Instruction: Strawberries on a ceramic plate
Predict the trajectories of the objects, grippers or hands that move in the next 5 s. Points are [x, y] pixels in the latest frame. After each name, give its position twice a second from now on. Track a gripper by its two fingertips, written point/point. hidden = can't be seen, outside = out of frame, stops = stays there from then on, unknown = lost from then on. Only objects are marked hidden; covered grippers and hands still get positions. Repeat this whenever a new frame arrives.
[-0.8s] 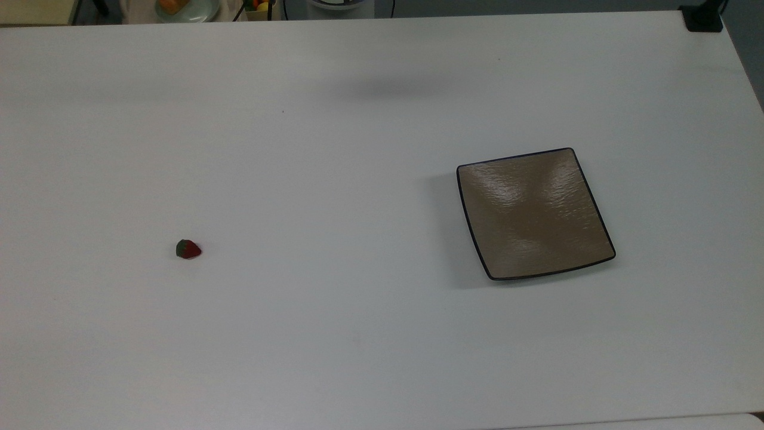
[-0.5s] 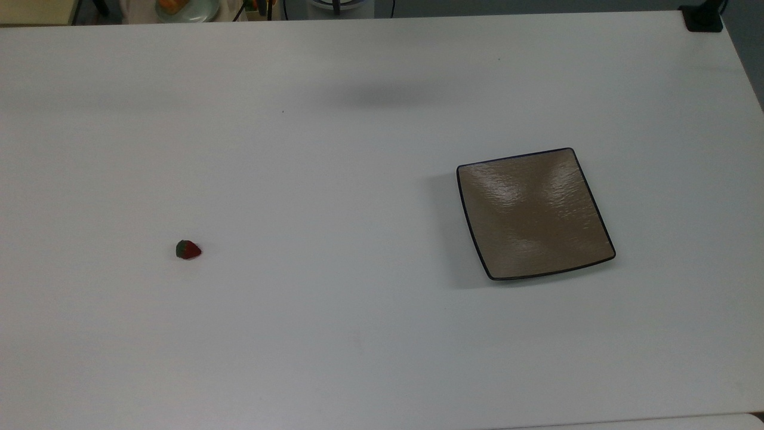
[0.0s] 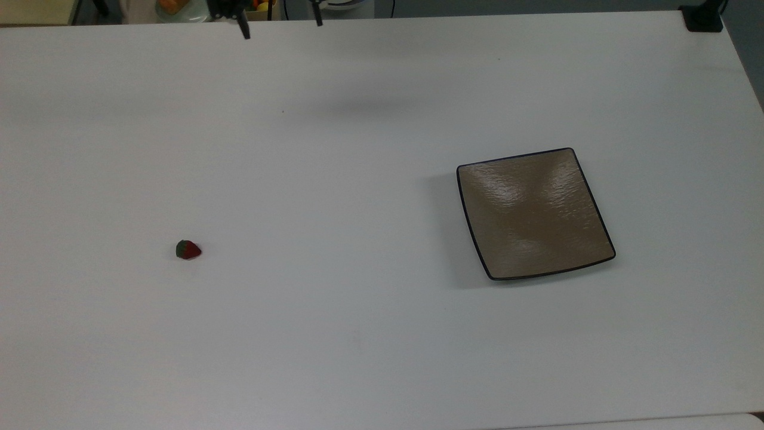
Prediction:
red strawberry: [187, 250] [187, 250] [187, 250] [187, 250] [187, 250] [187, 250] [182, 250] [180, 184] [244, 82] [356, 58] [448, 103]
black two-finger gripper: [247, 38]/[320, 25] [187, 104]/[257, 89] [144, 165]/[212, 152] [136, 214]/[201, 204] [147, 244]/[209, 235] [163, 258]/[204, 250] [168, 259]/[196, 254] [166, 195]/[196, 189] [232, 95]/[262, 85] [344, 71]/[372, 63] [436, 115]/[464, 108]

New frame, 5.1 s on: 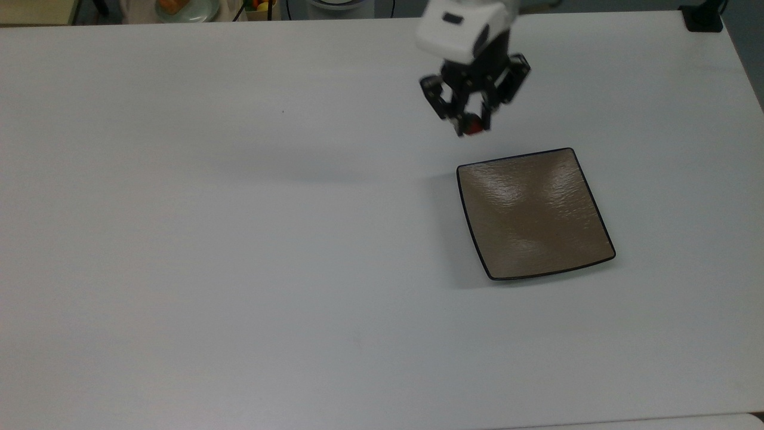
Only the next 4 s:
red strawberry: [472, 124] [510, 188] [529, 209] [538, 214] stops
black two-finger gripper: [460, 135]/[487, 129] [498, 199]/[525, 193] [516, 219]/[544, 212] [507, 220]/[565, 204] [462, 160]/[526, 146] [415, 111]/[483, 103] outside outside outside

